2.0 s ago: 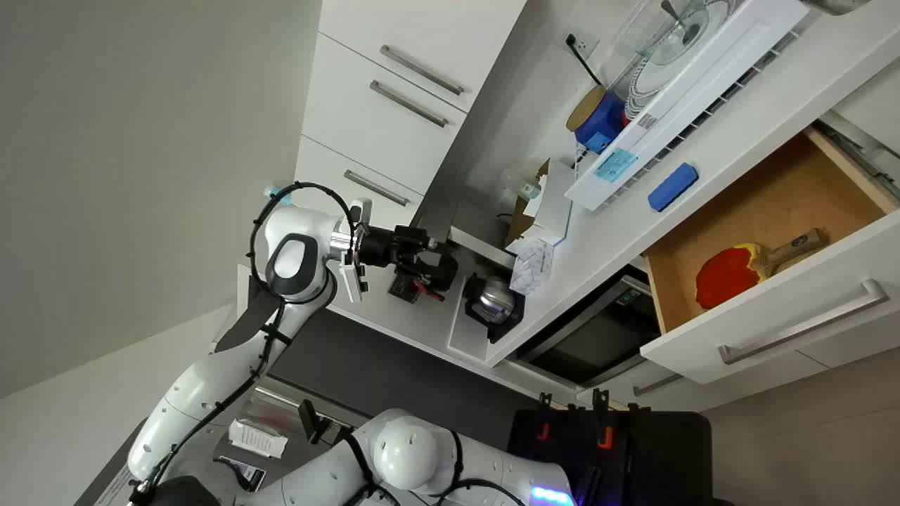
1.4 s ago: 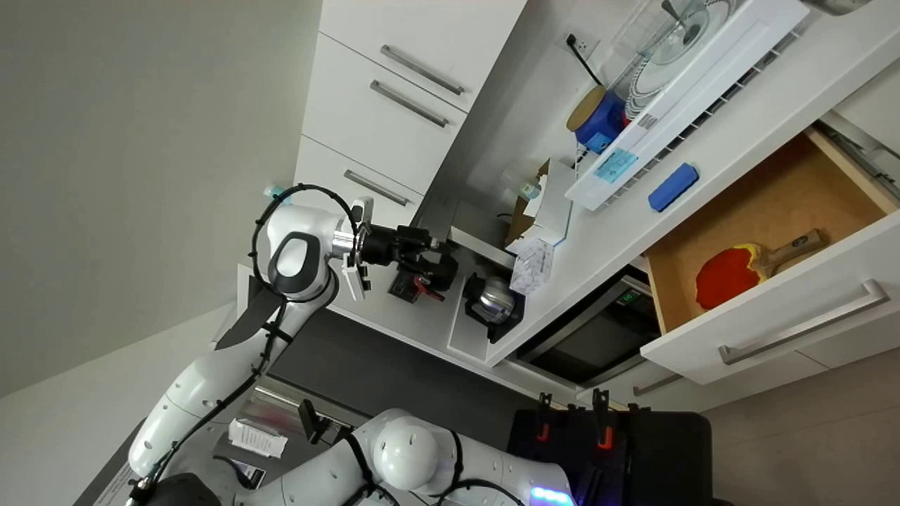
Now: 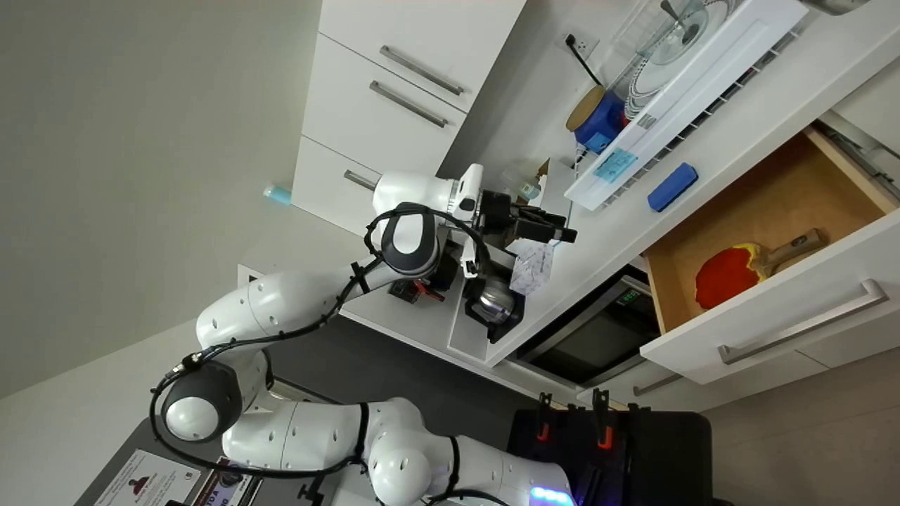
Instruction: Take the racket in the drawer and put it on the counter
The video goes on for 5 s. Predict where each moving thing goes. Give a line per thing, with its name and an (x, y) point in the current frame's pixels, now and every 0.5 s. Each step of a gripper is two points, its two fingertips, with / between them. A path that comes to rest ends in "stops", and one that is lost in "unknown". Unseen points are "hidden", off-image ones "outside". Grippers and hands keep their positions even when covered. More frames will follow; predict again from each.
gripper: (574, 233)/(564, 222) (607, 245)/(599, 218) (661, 250)/(656, 213) (699, 264)/(697, 226) (708, 265)/(706, 228) (731, 276)/(726, 241) (759, 277)/(752, 242) (781, 276)/(773, 240) (792, 263)/(785, 239) (791, 253)/(788, 242) (780, 258)/(778, 247)

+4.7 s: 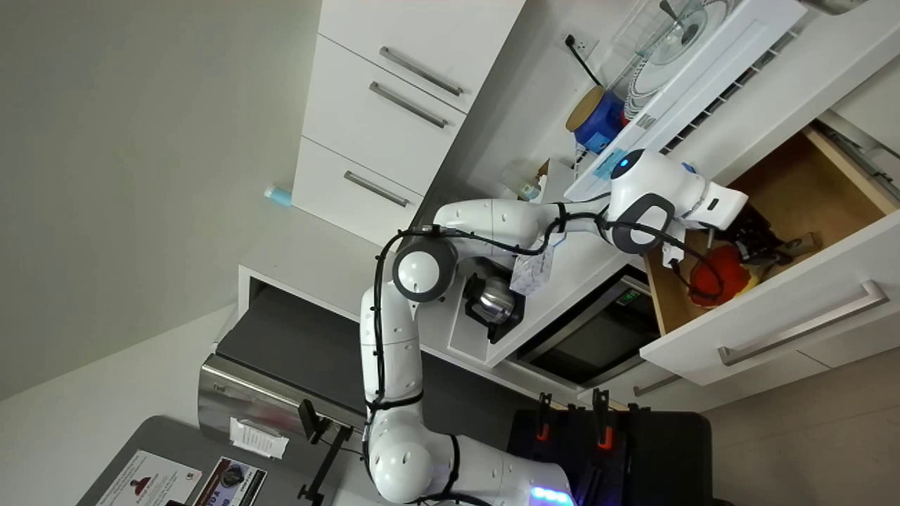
red table tennis racket: (741, 268) (728, 255) (685, 249) (639, 242) (596, 246) (588, 247) (571, 238) (570, 240) (572, 245) (574, 249) (581, 251)
gripper: (787, 259)/(784, 248) (779, 247)/(777, 235) (745, 228)/(742, 216) (683, 224)/(680, 212) (627, 230)/(624, 220) (623, 232)/(620, 222) (598, 216)/(595, 208) (593, 218)/(589, 211) (596, 226)/(593, 219) (599, 232)/(596, 226) (603, 234)/(599, 226)

